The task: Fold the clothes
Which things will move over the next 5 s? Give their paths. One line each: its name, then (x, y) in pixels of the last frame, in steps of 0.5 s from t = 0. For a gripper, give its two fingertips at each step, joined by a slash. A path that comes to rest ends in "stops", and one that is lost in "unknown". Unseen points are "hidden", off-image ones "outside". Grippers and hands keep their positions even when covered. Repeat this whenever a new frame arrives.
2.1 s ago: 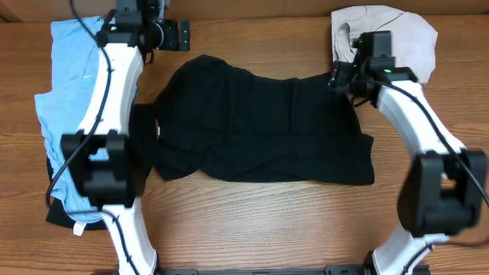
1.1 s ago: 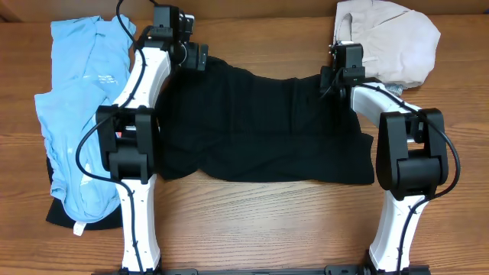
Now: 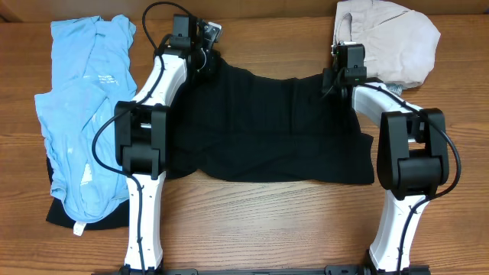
stack of beige and grey-blue clothes: (385, 44) (381, 46) (375, 52) (366, 63) (366, 62) (381, 52) (393, 46) stops
robot's left gripper: (212, 58)/(220, 61) (212, 41)/(213, 41) (200, 40)/(200, 40) (191, 50)/(191, 50) (191, 48)/(191, 48) (191, 46)/(191, 46) stops
robot's right gripper: (333, 76)/(338, 76) (336, 77)/(336, 77) (338, 89)/(338, 89) (326, 92)/(345, 96) (297, 83)/(316, 81) (316, 76)/(331, 76) (336, 73)/(353, 78) (338, 98)/(352, 107) (312, 126)/(327, 134) (331, 100)/(331, 100) (348, 98)/(348, 98)

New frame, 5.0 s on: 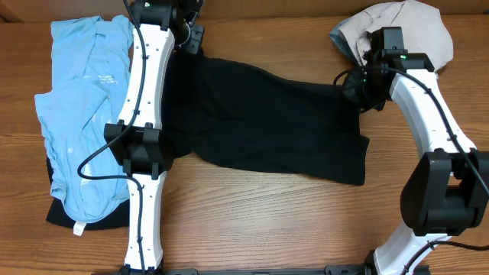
black shirt: (255, 120) (255, 125) (256, 131) (256, 135) (256, 135) (256, 135) (254, 134) (252, 133) (252, 133) (253, 134) (256, 136)
robot's left gripper: (189, 44)/(189, 44) (186, 75)/(186, 75) (171, 88)/(203, 97) (185, 78)/(214, 89) (198, 94)/(210, 101) (201, 91)/(202, 91) (193, 47)/(193, 47) (200, 46)/(200, 46) (204, 52)/(204, 53) (210, 69)/(210, 69) (208, 116)/(208, 116)
robot's right gripper: (348, 98)/(348, 98) (348, 130)/(348, 130) (341, 142)/(356, 149) (339, 135)/(354, 142) (338, 133)/(354, 139) (338, 131)/(353, 138) (337, 125)/(351, 131) (333, 112)/(346, 119) (331, 113)/(343, 120) (331, 117)/(344, 124) (332, 121)/(347, 129)

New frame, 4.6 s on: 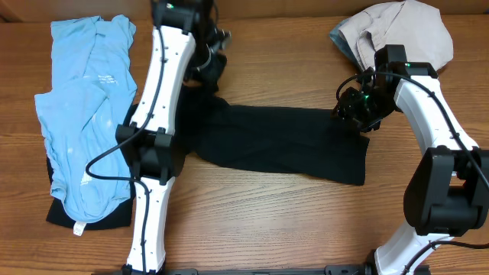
black shirt: (254, 134) (257, 137) (257, 138) (255, 137) (257, 137) (271, 136) (284, 134) (275, 132) stops
robot's left gripper: (213, 81)/(213, 81) (206, 127)/(206, 127) (200, 149)/(200, 149) (190, 140)/(207, 148) (182, 47)/(219, 64) (173, 35)/(214, 51) (157, 32)/(200, 44) (157, 33)/(200, 44) (179, 84)/(214, 92) (204, 109)/(232, 117) (206, 123)/(233, 131)
robot's right gripper: (331, 118)/(344, 125) (335, 124)/(350, 132) (341, 137)/(363, 145) (340, 146)/(371, 156) (350, 143)/(351, 144) (402, 130)/(402, 131) (338, 117)/(338, 117) (268, 122)/(298, 124) (292, 108)/(326, 113) (306, 106)/(341, 112) (306, 106)/(341, 112)

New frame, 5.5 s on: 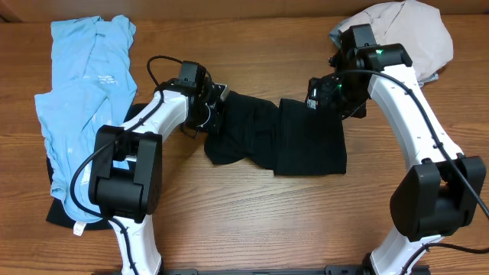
black shirt: (276, 132) (228, 123) (231, 123) (242, 125) (245, 123) (244, 121) (244, 121) (255, 123) (266, 125) (260, 122) (262, 94)
robot's left gripper: (222, 128)/(223, 128) (173, 106)/(173, 106) (226, 99)/(227, 99) (265, 109)/(294, 129) (229, 38)/(268, 49) (183, 31)/(223, 35) (181, 34)/(221, 39) (180, 34)/(220, 39) (183, 41)/(222, 46) stops
robot's right gripper: (307, 106)/(340, 112) (307, 105)/(339, 111) (307, 104)/(339, 110) (335, 74)/(366, 85) (318, 72)/(346, 78) (255, 106)/(276, 106) (257, 115)/(262, 115) (291, 123)/(293, 124) (284, 121)/(317, 127) (279, 132)/(300, 142) (273, 110)/(274, 110)

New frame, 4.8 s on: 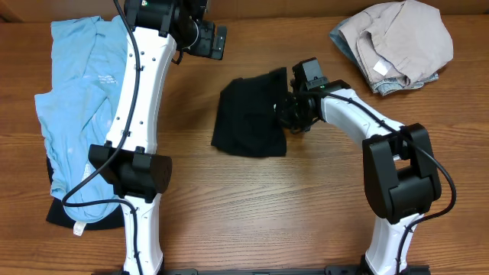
black shirt: (251, 116) (277, 61) (360, 11) (388, 24) (397, 41) stops
robot's right gripper: (276, 121)/(276, 121) (287, 52)/(288, 53) outside (416, 9)/(416, 10) (424, 53)/(435, 84) (456, 27)/(482, 59) (369, 37)/(404, 47) (376, 33)/(414, 44) (377, 78)/(418, 83) (354, 147)/(390, 144) (353, 153)/(389, 152)

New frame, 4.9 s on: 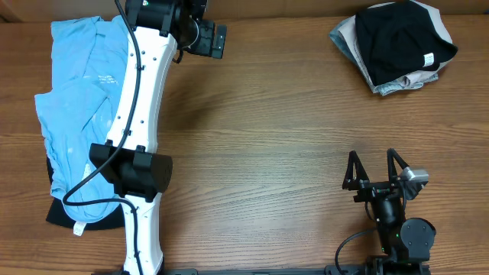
robot's left gripper: (181, 41)/(220, 46) (181, 41)/(220, 46) (181, 41)/(220, 46) (181, 41)/(220, 46) (170, 29)/(213, 35) (106, 91)/(153, 89) (106, 144)/(151, 140) (117, 163)/(159, 159) stops

